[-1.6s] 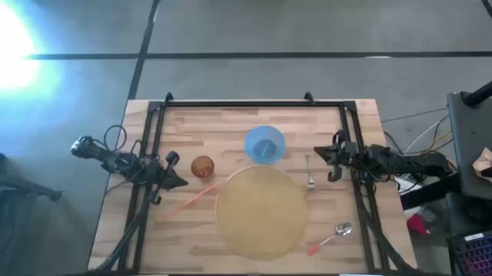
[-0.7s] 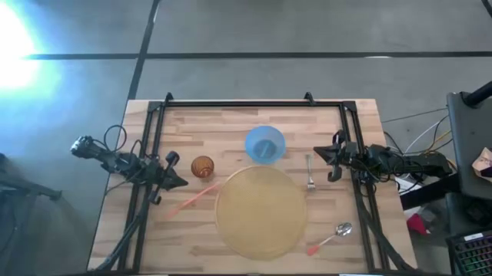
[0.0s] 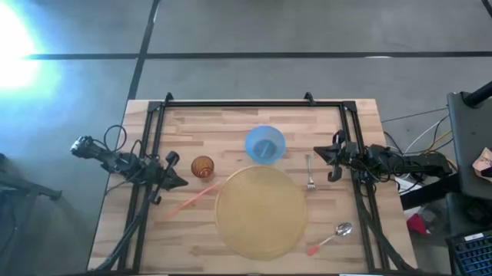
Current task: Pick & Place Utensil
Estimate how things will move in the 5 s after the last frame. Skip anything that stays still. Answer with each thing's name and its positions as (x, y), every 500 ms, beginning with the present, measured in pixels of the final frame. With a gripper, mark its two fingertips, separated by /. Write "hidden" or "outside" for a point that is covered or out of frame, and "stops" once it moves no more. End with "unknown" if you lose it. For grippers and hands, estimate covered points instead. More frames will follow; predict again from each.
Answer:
robot's left gripper: (187, 184)/(187, 184) (187, 184)/(187, 184) (187, 184)/(187, 184) (187, 184)/(187, 184) (188, 182)/(188, 182) (191, 166)/(190, 172) (186, 147)/(187, 154) (182, 140)/(186, 145) (186, 144)/(190, 149) (192, 152)/(196, 155) (194, 152)/(198, 157)

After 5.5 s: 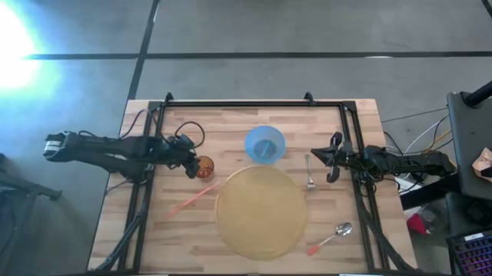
amber glass cup: (203, 168) (203, 168) (205, 167) (215, 163) (224, 167) (229, 183) (235, 189) (234, 189) stops
robot's left gripper: (196, 154)/(200, 159) (197, 155)/(201, 160) (199, 158)/(199, 158) (208, 152)/(208, 152) (219, 153)/(219, 153) (226, 172)/(226, 172) (236, 178)/(236, 178) (231, 174)/(231, 174) (230, 176)/(230, 176) (229, 176)/(229, 177) (229, 177)/(231, 182)

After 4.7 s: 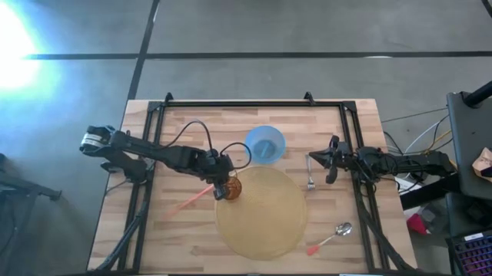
robot's left gripper: (229, 177)/(230, 179) (231, 176)/(233, 182) (229, 172)/(230, 178) (222, 157)/(224, 163) (214, 157)/(215, 163) (211, 157)/(212, 163) stops
robot's right gripper: (309, 154)/(309, 154) (313, 148)/(313, 148) (313, 148)/(313, 148) (315, 143)/(315, 143) (319, 135)/(319, 135) (315, 119)/(317, 117) (303, 123)/(309, 118) (291, 135)/(297, 129) (281, 139)/(285, 133) (278, 138)/(282, 133) (278, 138)/(281, 135)

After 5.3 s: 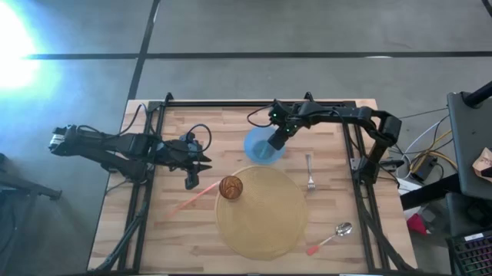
blue plastic bowl: (264, 145) (266, 146) (271, 150) (278, 154) (279, 177) (278, 206) (269, 222) (264, 225) stops
robot's right gripper: (279, 137)/(280, 135) (280, 138)/(281, 137) (280, 137)/(280, 137) (289, 139)/(289, 139) (289, 160)/(289, 160) (285, 186)/(285, 186) (271, 199)/(271, 199) (265, 202)/(265, 202) (267, 202)/(267, 202) (268, 203)/(269, 202) (269, 204)/(270, 198)

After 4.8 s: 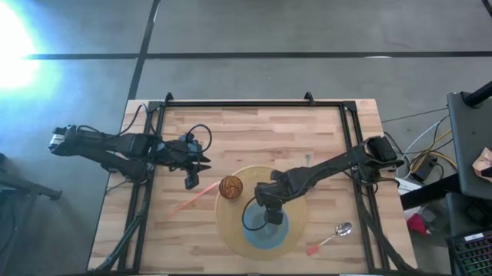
robot's left gripper: (209, 160)/(210, 165) (208, 159)/(210, 168) (203, 166)/(205, 175) (190, 180)/(193, 188) (189, 188)/(192, 197) (191, 192)/(194, 200) (193, 195)/(196, 203) (192, 193)/(196, 201) (190, 193)/(192, 199) (190, 196)/(190, 197) (189, 194)/(189, 194)
robot's right gripper: (268, 204)/(269, 200) (272, 200)/(272, 193) (283, 181)/(284, 175) (295, 166)/(297, 162) (305, 162)/(307, 158) stops

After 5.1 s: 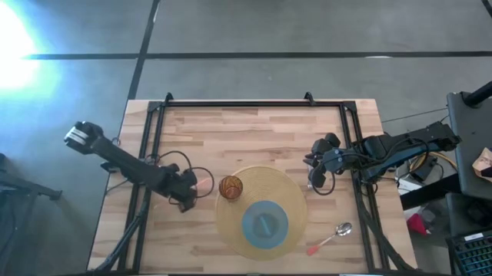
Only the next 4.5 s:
pink straw: (186, 192) (194, 176) (203, 163) (213, 165) (224, 168) (233, 175) (236, 176) stops
robot's left gripper: (188, 190)/(188, 190) (194, 168)/(194, 168) (204, 156)/(204, 156) (210, 151)/(210, 151) (225, 164)/(225, 164) (237, 173)/(237, 173) stops

